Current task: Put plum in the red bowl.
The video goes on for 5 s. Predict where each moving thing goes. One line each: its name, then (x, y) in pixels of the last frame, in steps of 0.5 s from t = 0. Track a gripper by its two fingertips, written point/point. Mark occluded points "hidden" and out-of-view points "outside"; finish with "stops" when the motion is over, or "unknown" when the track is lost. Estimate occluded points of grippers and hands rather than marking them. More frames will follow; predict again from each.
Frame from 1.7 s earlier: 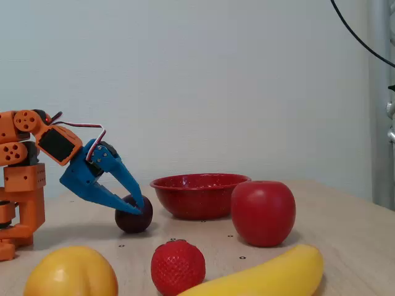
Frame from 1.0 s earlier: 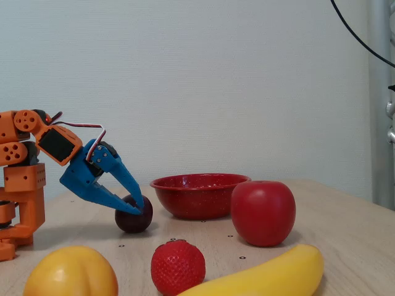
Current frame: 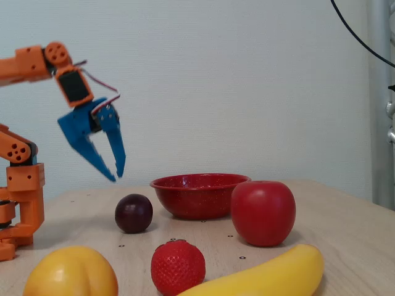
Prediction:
blue gripper: (114, 181)/(120, 176) (104, 182)/(132, 172) (95, 182)/(144, 168) (89, 186)/(156, 168) (98, 201)/(166, 186) (104, 212)/(174, 198) (108, 221)/(179, 207) (107, 226)/(179, 212) (106, 229)/(174, 219) (108, 230)/(170, 223) (109, 230)/(168, 225)

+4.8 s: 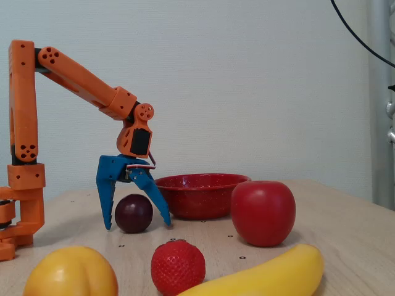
dark purple plum: (134, 213) (134, 213) (134, 213) (135, 213) (137, 204) (135, 182) (150, 147) (175, 124) (196, 179) (185, 193) (202, 190)
blue gripper: (109, 230)/(169, 224) (111, 230)/(167, 226) (113, 231)/(166, 228) (115, 230)/(164, 229) (118, 216)/(162, 217) (116, 195)/(160, 194) (137, 164)/(173, 151) (173, 144)/(190, 115) (179, 163)/(196, 129) (188, 158)/(201, 133) (176, 148)/(179, 142)

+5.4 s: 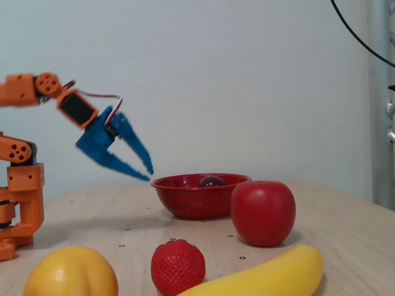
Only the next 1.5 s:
blue gripper: (149, 180)/(152, 173) (151, 194)/(154, 187) (144, 204)/(147, 197) (139, 212)/(142, 205)

